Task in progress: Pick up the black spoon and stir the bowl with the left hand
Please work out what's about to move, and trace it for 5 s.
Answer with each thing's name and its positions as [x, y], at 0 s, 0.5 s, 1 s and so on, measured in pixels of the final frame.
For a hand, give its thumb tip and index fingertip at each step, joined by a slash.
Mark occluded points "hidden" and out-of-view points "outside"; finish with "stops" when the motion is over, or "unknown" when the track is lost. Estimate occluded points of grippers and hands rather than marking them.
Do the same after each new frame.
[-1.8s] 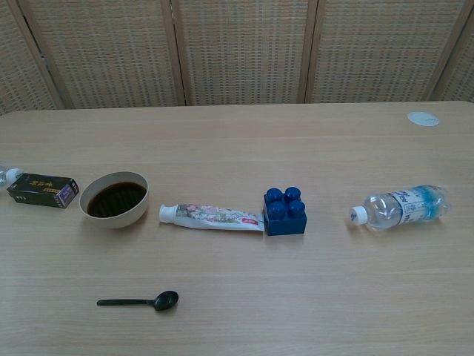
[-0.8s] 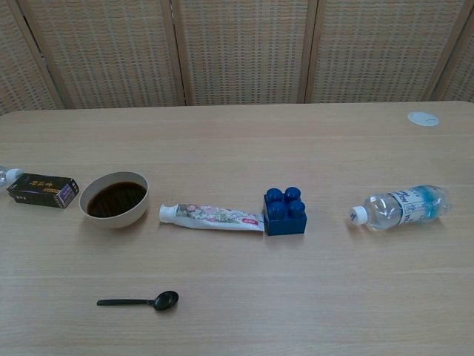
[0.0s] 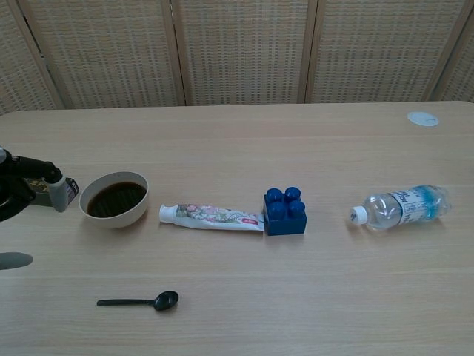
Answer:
black plastic spoon: [144, 301] [144, 301] [144, 301] [144, 301] [144, 301] [144, 298] [144, 298] [142, 303] [132, 306] [118, 282] [103, 220]
left robot hand: [31, 259]/[61, 211] [84, 266]/[101, 245] [98, 289]/[112, 274] [105, 309]/[118, 292] [112, 304]/[123, 290] [113, 300]/[122, 288] [111, 302]/[119, 291] [112, 301]/[115, 294] [103, 302]/[105, 295] [92, 279]/[87, 275] [78, 210]/[74, 205]

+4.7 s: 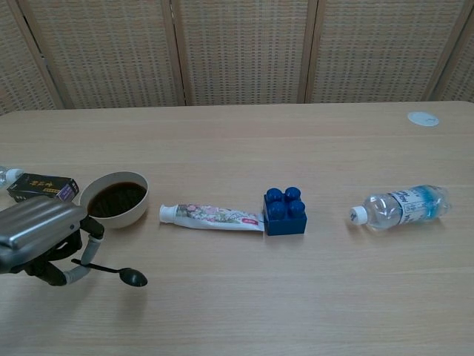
black plastic spoon: [115, 271] [95, 186] [88, 168] [84, 187] [99, 188] [121, 178] [96, 183] [106, 186] [118, 179] [106, 185] [109, 185]
left robot hand: [89, 267]/[84, 263] [70, 171]/[67, 167] [70, 147]/[67, 144] [70, 165]/[70, 160] [90, 170]/[90, 165] [110, 159]/[109, 155] [82, 164]/[81, 159] [96, 169]/[96, 164] [105, 159]/[104, 154] [93, 167]/[92, 162] [98, 169]/[97, 164]

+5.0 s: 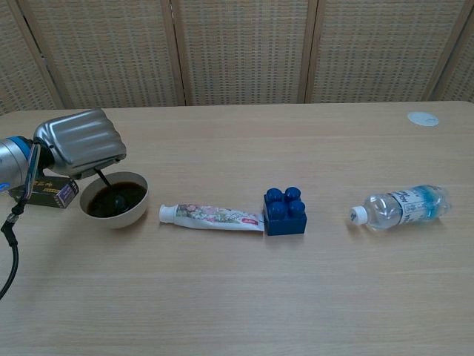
black plastic spoon: [109, 185] [117, 179] [96, 188] [114, 183] [116, 181] [100, 186] [114, 186] [111, 179] [97, 184] [91, 185] [95, 178]
left robot hand: [98, 169]/[97, 164] [103, 162]/[102, 157] [84, 173]/[83, 167] [101, 167]/[101, 161] [103, 165]/[102, 160] [89, 172]/[89, 166] [102, 172]/[101, 166] [97, 162]/[97, 157] [81, 169]/[82, 163] [67, 176]/[76, 164] [60, 174]/[80, 156]

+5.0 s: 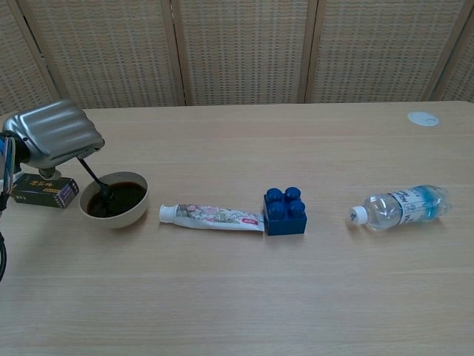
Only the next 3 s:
black plastic spoon: [95, 178] [102, 169] [99, 182] [99, 191] [101, 196] stops
left robot hand: [60, 174]/[80, 156] [47, 179]/[84, 149] [47, 192]/[86, 152] [41, 195]/[79, 134] outside outside outside

